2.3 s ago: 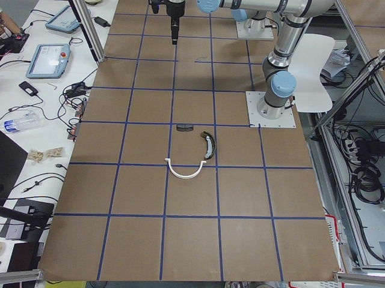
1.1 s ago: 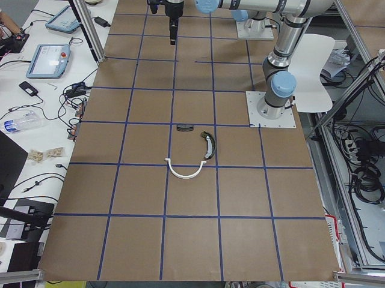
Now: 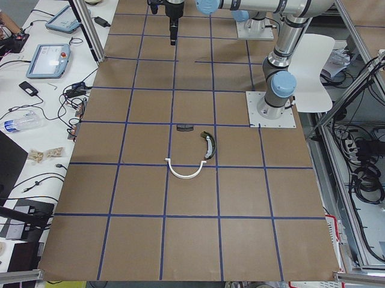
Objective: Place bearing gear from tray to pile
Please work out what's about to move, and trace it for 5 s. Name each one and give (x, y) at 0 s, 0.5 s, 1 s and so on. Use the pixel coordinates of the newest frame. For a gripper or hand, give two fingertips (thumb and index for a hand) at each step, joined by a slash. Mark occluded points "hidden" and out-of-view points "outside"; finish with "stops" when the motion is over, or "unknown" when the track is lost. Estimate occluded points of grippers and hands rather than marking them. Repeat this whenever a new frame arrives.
small black bearing gear: hidden hidden hidden hidden hidden hidden (179, 49) (181, 53) (184, 58) (186, 63) (186, 63)
robot's right gripper: outside outside outside outside (168, 5)/(168, 3) (169, 29)/(169, 27) (178, 46)/(178, 44) (185, 56)/(185, 54) (188, 62)/(187, 60) (185, 61)/(185, 57) (176, 37)/(177, 29)

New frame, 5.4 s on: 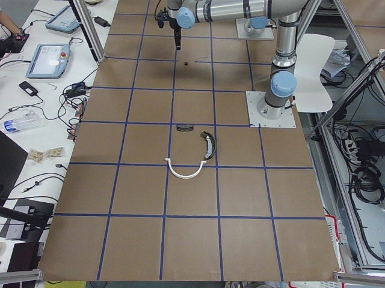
small black bearing gear: (186, 63) (186, 63) hidden hidden (183, 66) (178, 65) (172, 64) (176, 95) (180, 128) (182, 137) (184, 136)
robot's left gripper: (179, 50)/(179, 40) (189, 66)/(188, 57) (188, 70)/(188, 60) (186, 70)/(187, 60) (186, 68)/(186, 64) (179, 61)/(179, 58) (173, 66)/(174, 63) (175, 105)/(176, 101) (182, 135)/(183, 130) (184, 137)/(184, 133) (181, 136)/(183, 122)
robot's right gripper: (176, 14)/(178, 7) outside outside outside outside outside outside outside outside outside outside

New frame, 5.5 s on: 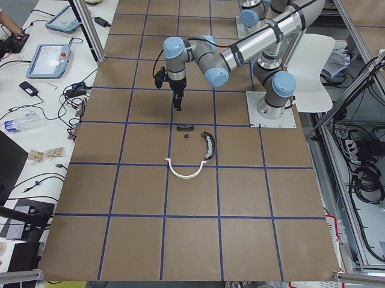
human hand: (20, 34)/(23, 34) (20, 34)/(23, 34) (20, 34)/(23, 34) (20, 34)/(23, 34) (20, 34)/(23, 34) (20, 34)/(23, 34) (14, 35)/(12, 38) (13, 35)/(11, 38) (13, 35)/(11, 38) (19, 34)/(22, 34) (20, 34)/(23, 34)
robot's left gripper: (179, 110)/(182, 97) (179, 66)/(179, 54) (180, 44)/(180, 33) (180, 43)/(181, 31) (180, 43)/(181, 31) (180, 44)/(181, 32) (180, 45)/(180, 33) (179, 48)/(179, 37) (184, 59)/(184, 49) (188, 67)/(189, 57) (189, 67)/(189, 62)
robot's right gripper: outside (173, 14)/(173, 13) (177, 35)/(177, 33) (181, 51)/(181, 49) (188, 59)/(188, 57) (190, 61)/(190, 58) (183, 54)/(183, 46) (177, 18)/(178, 11) outside outside outside

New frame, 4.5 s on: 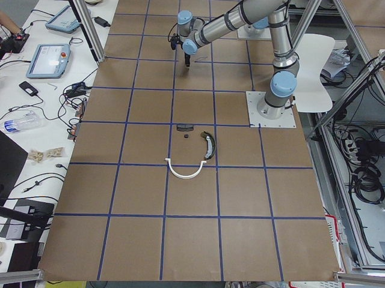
small black bearing gear: (188, 62) (188, 61) (186, 60) (177, 62) (176, 94) (180, 130) (184, 147) (187, 146) stops
robot's left gripper: (189, 67)/(189, 57) (189, 67)/(189, 62) (187, 61)/(187, 58) (177, 63)/(177, 61) (169, 98)/(169, 95) (177, 138)/(178, 135) (187, 148)/(188, 144) (188, 145)/(189, 141) (179, 139)/(181, 128) (176, 106)/(177, 92) (181, 59)/(180, 46)

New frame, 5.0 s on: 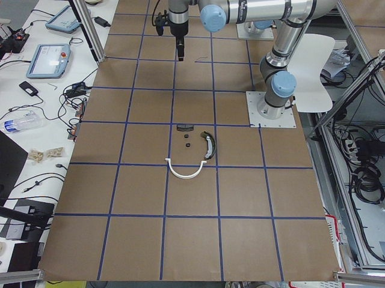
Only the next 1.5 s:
robot's left gripper: (181, 61)/(180, 48) (178, 46)/(179, 33) (175, 45)/(176, 32) (175, 44)/(176, 32)

